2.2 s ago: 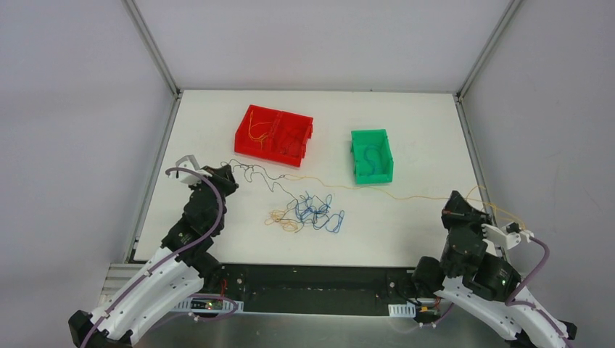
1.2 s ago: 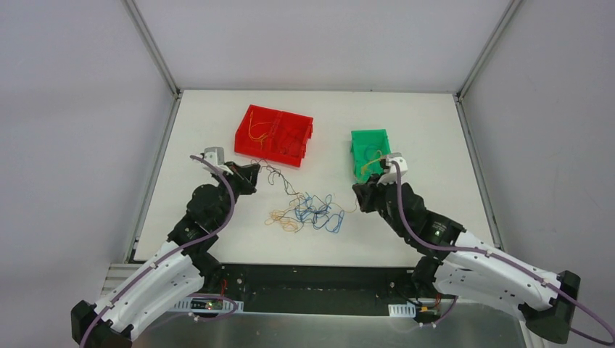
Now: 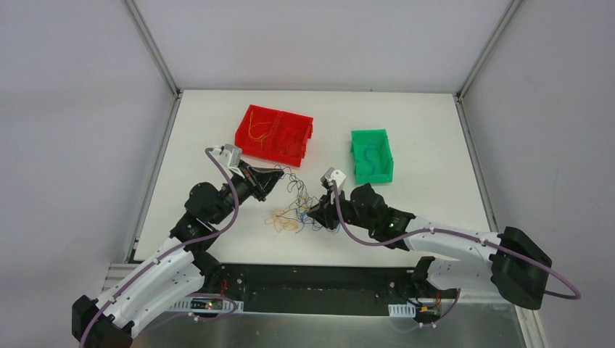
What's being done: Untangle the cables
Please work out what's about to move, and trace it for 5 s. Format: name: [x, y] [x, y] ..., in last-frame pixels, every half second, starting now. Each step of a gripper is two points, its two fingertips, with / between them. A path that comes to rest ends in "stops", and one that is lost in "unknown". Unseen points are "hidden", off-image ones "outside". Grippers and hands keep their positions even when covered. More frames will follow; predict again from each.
long yellow cable: [302, 202] [299, 202] [297, 201] [295, 201] [296, 200] [307, 189] [314, 166] [322, 144] [270, 123] [252, 116] [260, 127]
long black cable: [297, 191] [297, 191] [297, 191] [296, 191] [285, 187] [266, 184] [258, 186] [251, 189] [252, 195] stops
robot's left gripper: [282, 169]/[282, 169] [283, 169]/[283, 169] [283, 169]/[283, 169] [283, 168]/[284, 168] [259, 161]/[259, 161] [220, 164]/[221, 164] [218, 165]/[218, 165] [215, 174]/[215, 174] [215, 186]/[216, 185] stops
robot's right gripper: [307, 212]/[309, 210] [307, 208]/[311, 205] [306, 208]/[311, 203] [301, 206]/[306, 200] [306, 201]/[306, 201] [342, 178]/[342, 178] [385, 166]/[385, 166] [339, 126]/[339, 126] [278, 94]/[278, 94] [264, 99]/[264, 99] [275, 118]/[275, 118]

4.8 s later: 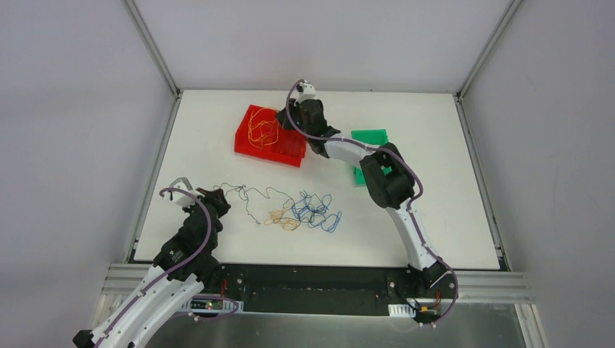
red two-compartment bin: [274, 136] [274, 136] [280, 137] [298, 140] [306, 138] stops
long yellow cable: [263, 127] [257, 129] [262, 134] [280, 140] [287, 140] stops
short yellow cable: [258, 132] [258, 132] [263, 134] [280, 139] [287, 138] stops
short dark cable: [290, 141] [290, 141] hidden hidden hidden [323, 140] [323, 140] [323, 140] [322, 140] [321, 140] [321, 118]
robot's right gripper: [276, 115]/[276, 115] [254, 118]/[254, 118] [269, 124]/[269, 124] [285, 134]/[285, 134] [284, 127]/[293, 125] [288, 104]/[307, 101] [321, 131]/[335, 136] [314, 128]/[322, 135] [310, 135]/[318, 141] [313, 139]/[313, 139] [322, 123]/[322, 123]

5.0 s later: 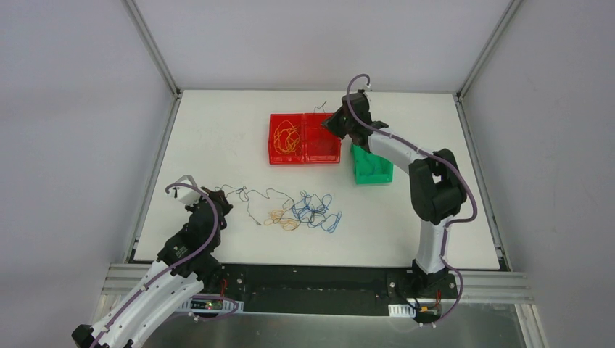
long black cable: [253, 197] [253, 197] [253, 197] [253, 197] [254, 197] [269, 199] [279, 193] [286, 184] [289, 182] [285, 184] [280, 190]
short dark cable: [321, 117] [330, 114] hidden hidden hidden [322, 138] stops
robot's left gripper: [220, 189]/[220, 189] [220, 189]/[220, 189] [220, 190]/[221, 189] [220, 190]/[221, 189] [220, 190]/[221, 189] [239, 187]/[240, 187] [259, 182]/[259, 182] [267, 149]/[268, 149] [275, 145]/[275, 146] [260, 150]/[260, 150] [258, 164]/[258, 164]
robot's right gripper: [322, 123]/[322, 123] [333, 125]/[333, 125] [325, 128]/[325, 128] [327, 143]/[327, 143] [324, 142]/[330, 141] [317, 128]/[338, 126] [320, 183]/[341, 178] [304, 201]/[319, 190] [296, 206]/[300, 201] [303, 191]/[303, 191] [308, 191]/[325, 180]

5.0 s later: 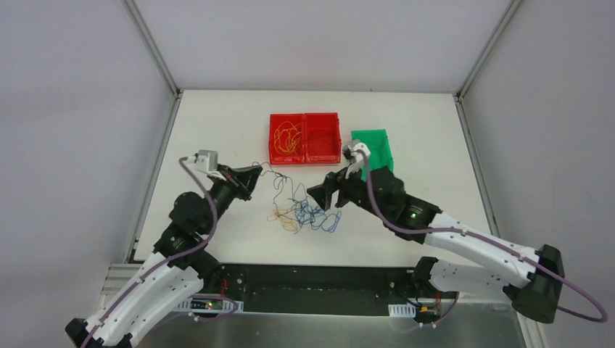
long black cable: [282, 190] [265, 189] [267, 184] [277, 182] [288, 185] [295, 190] [302, 196] [307, 196] [322, 178] [326, 171] [324, 171]
orange cable: [285, 219] [284, 219] [289, 209] [296, 199] [301, 198] [297, 206] [293, 212] [296, 209] [318, 195] stops
robot's left gripper: [261, 165]/[261, 165] [231, 169]/[231, 169] [231, 169]/[231, 169] [251, 168]/[251, 168] [261, 168]/[261, 168] [296, 180]/[296, 180] [298, 181]/[298, 181] [299, 180]/[301, 182] [291, 173]/[307, 190] [307, 180]/[319, 199] [312, 181]/[321, 201]
robot's right gripper: [308, 188]/[325, 177] [292, 203]/[307, 190] [290, 195]/[290, 195] [308, 142]/[308, 142] [310, 180]/[310, 180] [305, 195]/[305, 195] [298, 194]/[308, 185] [296, 193]/[296, 193] [318, 162]/[318, 162] [325, 157]/[325, 157] [320, 159]/[320, 159]

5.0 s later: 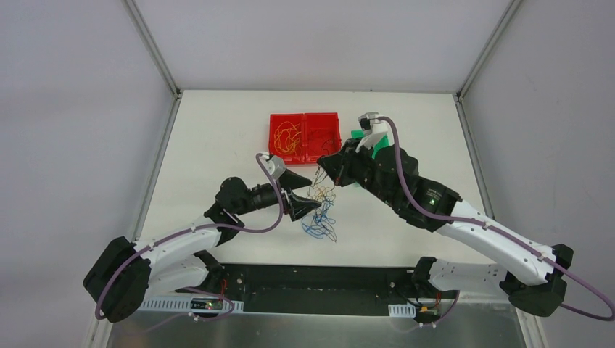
long black cable: [324, 171] [330, 165] [349, 162] [378, 158] [410, 153] [385, 141] [409, 117] [462, 92] [427, 117] [356, 111] [343, 111]
orange cable: [321, 192] [323, 179] [318, 159] [312, 163] [307, 175] stops
blue cable: [319, 220] [323, 211] [321, 201] [332, 203] [346, 208] stops
robot's left gripper: [312, 181]/[321, 201] [322, 189]/[324, 194] [317, 176]/[317, 177] [301, 173]/[303, 174] [291, 173]/[301, 177] [332, 186]/[340, 204] [358, 186]/[359, 188] [329, 204]/[330, 205] [285, 185]/[298, 189] [265, 194]/[286, 196] [277, 188]/[299, 190]
robot's right gripper: [320, 159]/[320, 159] [323, 150]/[323, 150] [351, 145]/[351, 145] [433, 140]/[433, 140] [435, 135]/[435, 135] [399, 124]/[399, 124] [387, 114]/[387, 114] [532, 80]/[532, 80] [438, 103]/[438, 103] [360, 94]/[360, 94] [342, 89]/[342, 89]

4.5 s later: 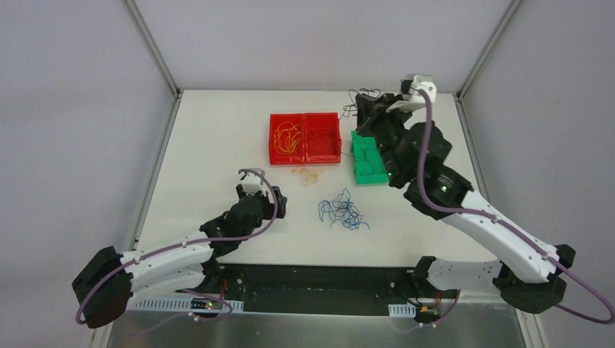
red two-compartment bin: [305, 138] [305, 138] [305, 138] [305, 138] [306, 135] [308, 132] [311, 131] [312, 131] stops
long yellow cable: [286, 139] [286, 139] [286, 139] [287, 139] [289, 134] [292, 129] [294, 128] [295, 128] [296, 134] stops
long black cable: [356, 111] [342, 111] [331, 117] [324, 139] [325, 139] [326, 139] [328, 138] [329, 139] [334, 139] stops
orange cable: [307, 175] [307, 175] [307, 175] [306, 175] [303, 173] [300, 172] hidden [295, 126] [299, 137] stops
short yellow cable: [286, 138] [286, 138] [286, 138] [287, 138] [289, 133] [292, 128] [294, 127] [295, 127] [296, 133] stops
short dark cable: [322, 138] [322, 138] [322, 138] hidden hidden hidden hidden [328, 137] [331, 135] stops
robot's left gripper: [265, 194]/[286, 196] [276, 188]/[299, 190] [288, 176]/[309, 177] [288, 175]/[308, 174] [295, 166]/[313, 165] [302, 166]/[302, 166] [285, 157]/[286, 157] [291, 128]/[291, 128] [294, 138]/[308, 137] [306, 153]/[326, 158] [309, 197]/[324, 202]
robot's right gripper: [361, 94]/[361, 94] [342, 89]/[342, 89] [331, 107]/[331, 107] [320, 135]/[320, 135] [315, 142]/[322, 144] [312, 137]/[333, 142] [317, 140]/[338, 144] [334, 136]/[357, 141] [355, 180]/[375, 185] [348, 198]/[360, 199] [351, 206]/[355, 207]

